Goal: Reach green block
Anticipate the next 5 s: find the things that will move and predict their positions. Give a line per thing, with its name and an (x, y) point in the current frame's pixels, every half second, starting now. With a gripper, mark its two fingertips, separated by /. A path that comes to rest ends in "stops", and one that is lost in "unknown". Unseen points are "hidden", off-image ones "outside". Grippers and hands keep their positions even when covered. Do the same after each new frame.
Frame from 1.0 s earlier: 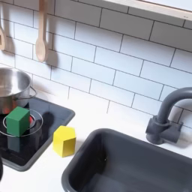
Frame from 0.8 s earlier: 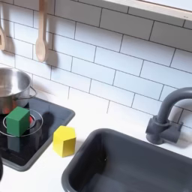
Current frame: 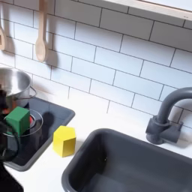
gripper: outside outside/(11, 183) outside/(18, 156) outside/(19, 135) outside/(20, 120) outside/(22, 110) outside/(22, 108) outside/(24, 109) (0, 105)/(25, 112) outside/(24, 114) outside/(23, 118)

